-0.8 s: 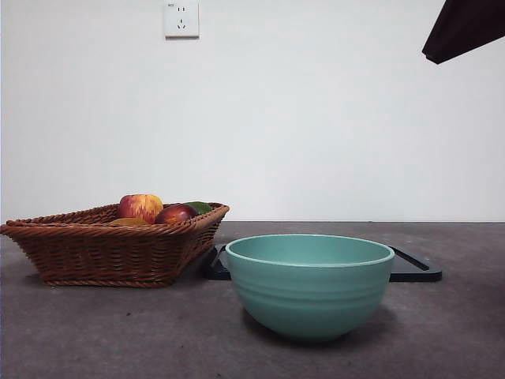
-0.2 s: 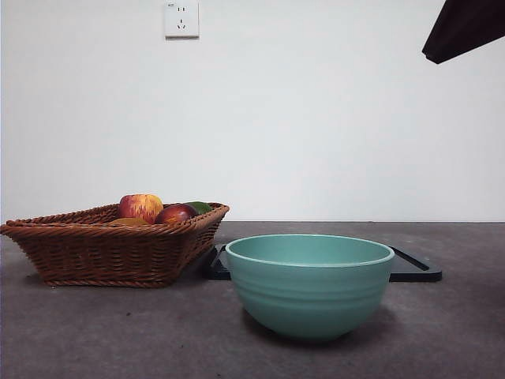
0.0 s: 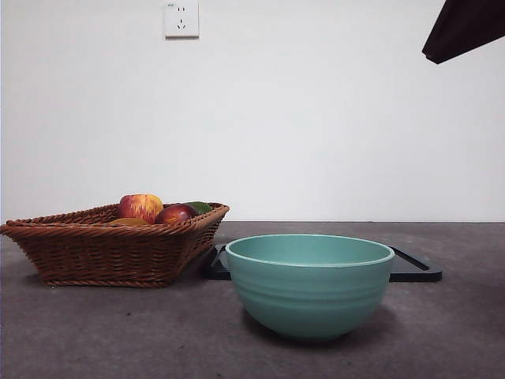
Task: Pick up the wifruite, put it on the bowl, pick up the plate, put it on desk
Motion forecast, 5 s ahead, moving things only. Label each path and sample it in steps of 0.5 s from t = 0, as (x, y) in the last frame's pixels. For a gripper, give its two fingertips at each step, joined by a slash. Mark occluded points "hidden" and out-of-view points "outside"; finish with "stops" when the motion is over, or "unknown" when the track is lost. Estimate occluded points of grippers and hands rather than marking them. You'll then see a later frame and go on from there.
black robot gripper: (424, 53)/(435, 62) (434, 33)/(445, 44) outside outside outside outside outside outside outside outside outside

